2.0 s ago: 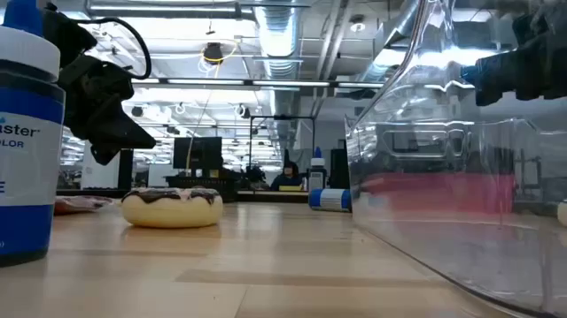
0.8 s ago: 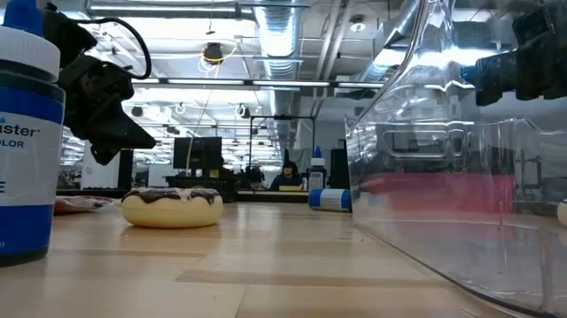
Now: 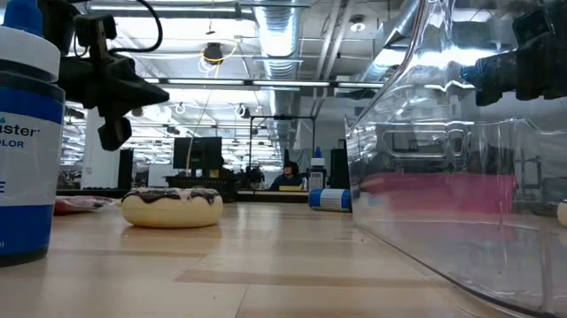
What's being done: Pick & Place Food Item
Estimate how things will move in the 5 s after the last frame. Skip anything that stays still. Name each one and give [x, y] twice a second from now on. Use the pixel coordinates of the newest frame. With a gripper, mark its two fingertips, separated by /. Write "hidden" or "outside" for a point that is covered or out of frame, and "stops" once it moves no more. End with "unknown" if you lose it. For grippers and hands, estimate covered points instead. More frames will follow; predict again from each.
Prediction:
red food coloring bottle: hidden hidden hidden hidden hidden hidden hidden hidden [220, 185] hidden [412, 2]
robot's left gripper: [169, 98]/[169, 97] [165, 49]/[164, 48] [167, 1]/outside [206, 61]/[205, 47] [175, 100]/[152, 99] [205, 159]/[176, 167] [220, 186]/[194, 193] [218, 205]/[194, 211] [230, 197]/[219, 202] outside outside
robot's right gripper: [467, 66]/[453, 74] [455, 73]/[446, 76] [459, 38]/[448, 54] outside/[456, 16] outside/[458, 12] outside outside outside outside outside outside

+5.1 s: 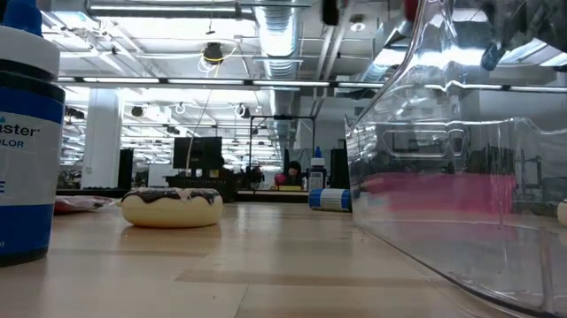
red food coloring bottle: [412, 2] [457, 56] [488, 104] [464, 130] [441, 156] [431, 161] [426, 161] stops
robot's left gripper: outside outside [485, 64]/[518, 45] [443, 86]/[478, 69] [438, 34]/[476, 8] outside outside outside outside outside outside

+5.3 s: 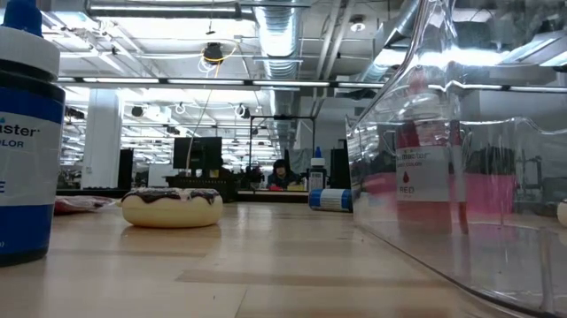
orange food coloring bottle: hidden hidden hidden hidden hidden hidden hidden [531, 18] [505, 66] [494, 108] [487, 132]
robot's right gripper: outside outside outside outside outside outside outside outside [503, 32]/[492, 44] [469, 59]/[463, 69] [479, 86]/[472, 95]

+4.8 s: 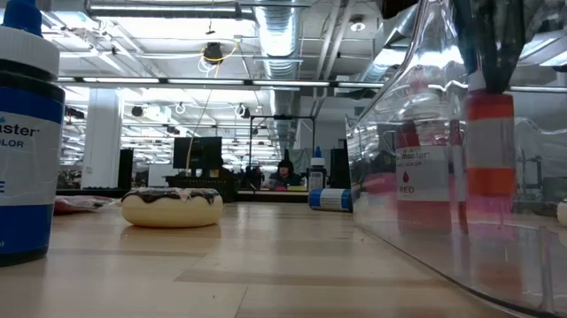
orange food coloring bottle: [490, 130] [483, 134] [487, 148] [492, 162] stops
blue food coloring bottle: [16, 144] [16, 144] [16, 144] [16, 144] [16, 144] [16, 144] [16, 144] [16, 144] [14, 144] [28, 131] [95, 69]
robot's left gripper: outside outside outside outside outside outside [62, 80]/outside [88, 80]/[27, 49] [83, 79]/[15, 42] [72, 88]/[2, 50] [59, 88]/[26, 69]
robot's right gripper: [483, 84]/[475, 92] [471, 83]/[465, 93] [488, 107]/[480, 115] [493, 101]/[478, 117] [525, 7]/[507, 40] outside outside outside outside outside outside

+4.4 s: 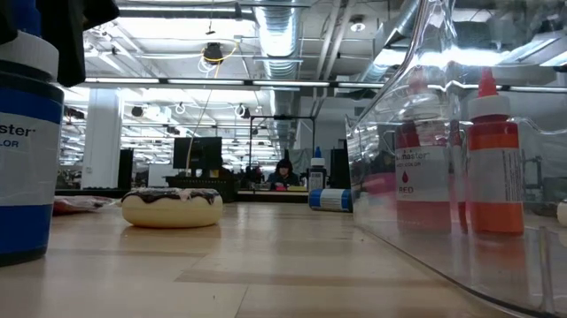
blue food coloring bottle: [14, 144] [82, 81] [136, 31] hidden [483, 7] [484, 44] [477, 97] [473, 136] [504, 160] [552, 216] [555, 218]
robot's left gripper: [74, 84]/[0, 43] [54, 89]/[11, 65] outside outside outside outside [460, 52]/[477, 30] [448, 73]/[462, 56] [454, 67]/[474, 45] outside [333, 43]/[351, 32]

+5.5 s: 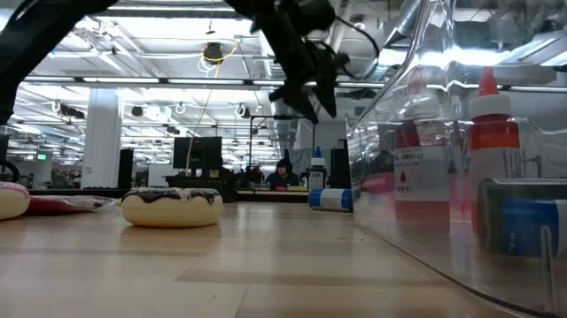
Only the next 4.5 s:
blue food coloring bottle: [317, 177] [314, 180] [309, 198] [310, 198] [311, 198] [311, 198] [311, 198] [310, 198] [300, 198] [288, 197]
robot's left gripper: [321, 121]/[337, 115] [315, 157]/[330, 157] [307, 167]/[313, 167] [311, 169]/[310, 171] [313, 186]/[306, 192] [315, 188]/[307, 195] [322, 187]/[315, 193] [322, 189]/[315, 194] [309, 190]/[302, 194] [310, 174]/[304, 174]

